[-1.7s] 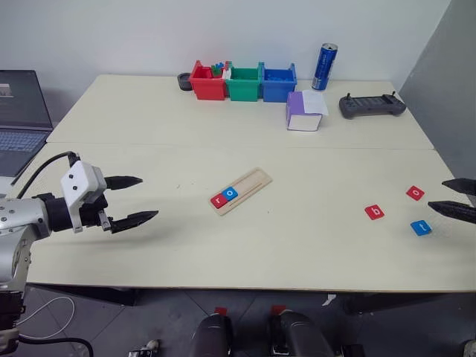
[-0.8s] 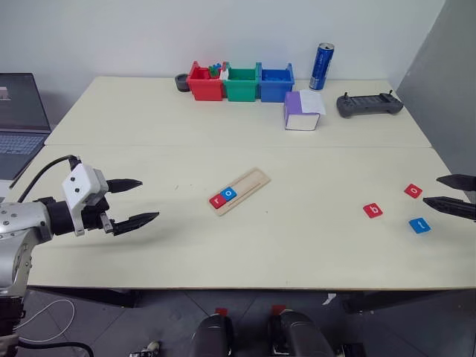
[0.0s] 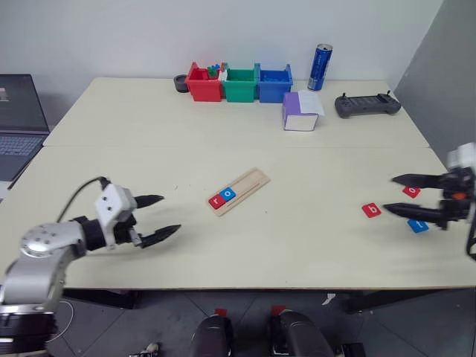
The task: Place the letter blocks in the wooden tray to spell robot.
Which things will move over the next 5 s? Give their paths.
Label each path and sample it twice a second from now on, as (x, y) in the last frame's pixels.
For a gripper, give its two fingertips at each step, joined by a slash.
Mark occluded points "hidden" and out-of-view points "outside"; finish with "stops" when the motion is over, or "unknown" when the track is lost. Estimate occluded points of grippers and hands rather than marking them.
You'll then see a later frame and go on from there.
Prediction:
wooden tray: (239, 191) (240, 191) (241, 191) (243, 193) (256, 207) (279, 232) (280, 238) stops
red letter r block: (217, 201) (218, 201) (220, 201) (223, 200) (235, 208) (251, 228) (251, 235) stops
blue letter o block: (228, 194) (229, 194) (231, 193) (236, 193) (250, 204) (270, 228) (270, 234) stops
left gripper: (164, 197)/(181, 225) (191, 196)/(208, 220) (211, 193)/(228, 215) (219, 190)/(234, 212) (232, 200)/(242, 222) (252, 218)/(254, 245) (250, 224)/(252, 253) (221, 219)/(225, 251) (212, 221)/(216, 254) (203, 223)/(207, 257) (205, 218)/(208, 251)
right gripper: (391, 179)/(382, 206) (340, 194)/(334, 223) (308, 202)/(303, 234) (308, 203)/(302, 234) (318, 211)/(308, 241) (333, 223)/(321, 253) (331, 219)/(318, 249) (308, 209)/(295, 237) (318, 209)/(308, 227) (328, 208)/(322, 218) (388, 200)/(366, 211)

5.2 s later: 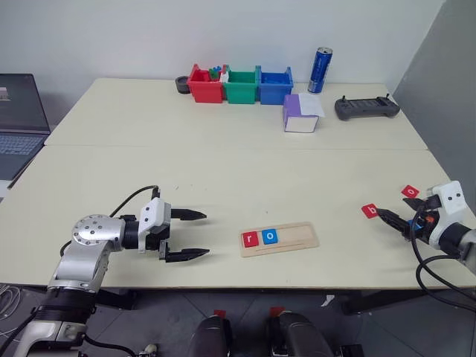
red letter b block: (370, 210) (370, 210) (370, 210) (370, 210) (370, 210) (363, 223) (353, 231) (350, 233) (350, 233) (349, 230) (306, 225)
left gripper: (207, 216)/(210, 250) (204, 213)/(207, 249) (197, 222)/(200, 258) (191, 230)/(193, 268) (198, 226)/(199, 265) (201, 224)/(202, 262) (203, 223)/(202, 261) (201, 222)/(201, 260) (197, 225)/(197, 263) stops
right gripper: (402, 199)/(376, 210) (403, 203)/(376, 211) (394, 203)/(368, 211) (385, 204)/(359, 211) (378, 207)/(356, 213) (371, 222)/(353, 224) (362, 229)/(335, 230) (362, 211)/(349, 232) (353, 217)/(352, 245) (348, 221)/(348, 239) (303, 218)/(306, 234)

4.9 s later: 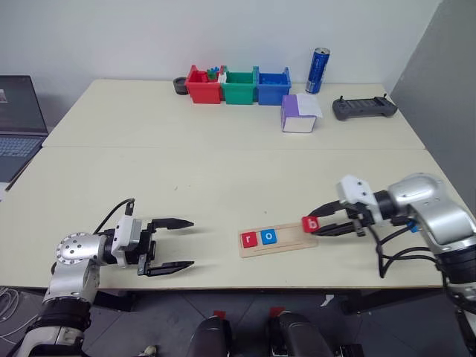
red letter b block: (310, 224) (283, 234) (282, 233) (284, 233) (283, 234) (279, 234) (278, 234) (276, 234) (276, 231) stops
left gripper: (194, 224)/(194, 262) (195, 231)/(195, 271) (195, 233)/(195, 273) (196, 233)/(195, 273) (195, 233)/(195, 273) (195, 233)/(195, 273) (195, 233)/(195, 273) (195, 233)/(195, 273) (196, 230)/(195, 269) stops
right gripper: (307, 216)/(310, 233) (281, 226)/(284, 242) (280, 226)/(283, 241) (282, 226)/(285, 242) (280, 227)/(283, 242) (276, 227)/(279, 243) (274, 226)/(279, 246) (272, 226)/(278, 250) (277, 218)/(282, 247) (279, 227)/(281, 243) (276, 235)/(277, 240)

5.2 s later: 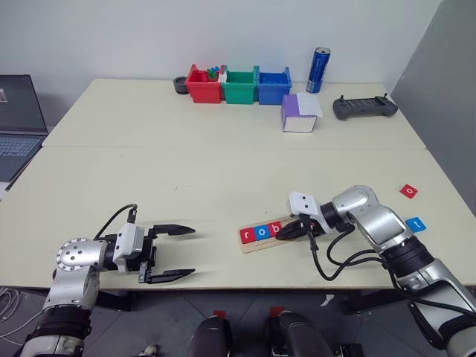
red letter o block: (409, 191) hidden hidden (403, 187) (396, 192) (380, 202) (354, 208) (353, 211) (352, 211) stops
right gripper: (275, 236)/(276, 239) (331, 178)/(332, 181) (363, 180)/(354, 184) (394, 183)/(376, 186) (401, 188)/(380, 192) (385, 199)/(367, 202) (361, 206)/(344, 208) (361, 207)/(342, 207) (365, 199)/(339, 199) (360, 200)/(337, 207) (355, 201)/(335, 214)

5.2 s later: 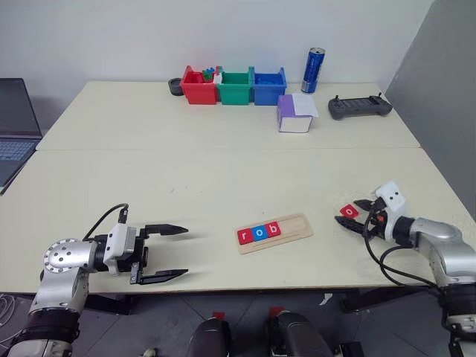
red letter o block: (349, 212) (348, 213) (346, 215) (345, 217) (343, 217) (342, 216) (340, 215) (337, 214) (320, 217) (298, 223) (291, 225)
left gripper: (188, 231)/(188, 270) (189, 227)/(189, 266) (191, 222)/(191, 261) (193, 218)/(192, 256) (192, 222)/(190, 260) (189, 226)/(188, 263) (188, 227)/(187, 265) (189, 228)/(188, 266) (191, 227)/(190, 266) stops
right gripper: (353, 202)/(335, 217) (352, 205)/(334, 217) (352, 208)/(335, 215) (352, 210)/(335, 213) (352, 208)/(339, 221) (354, 204)/(348, 229) (349, 207)/(347, 229) (343, 207)/(341, 222) (324, 210)/(324, 224) (301, 215)/(303, 230) (293, 217)/(297, 232)

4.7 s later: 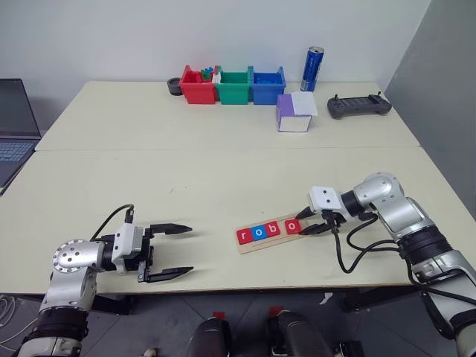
blue letter t block: hidden hidden hidden hidden hidden (411, 223) (411, 223) (411, 224) (357, 222) (339, 221) (338, 221)
left gripper: (192, 229)/(193, 267) (191, 226)/(193, 265) (189, 228)/(191, 267) (188, 229)/(191, 268) (191, 225)/(194, 264) (195, 226)/(197, 265) (194, 226)/(196, 264) (194, 225)/(196, 263) (195, 222)/(196, 260) (197, 221)/(198, 258) (198, 220)/(199, 257)
right gripper: (295, 218)/(298, 234) (292, 216)/(296, 231) (287, 216)/(291, 231) (284, 210)/(290, 235) (325, 186)/(319, 209) (428, 187)/(399, 191) (429, 213)/(404, 215) (421, 219)/(400, 221) (365, 218)/(346, 220) (354, 212)/(328, 218) (349, 202)/(344, 226)

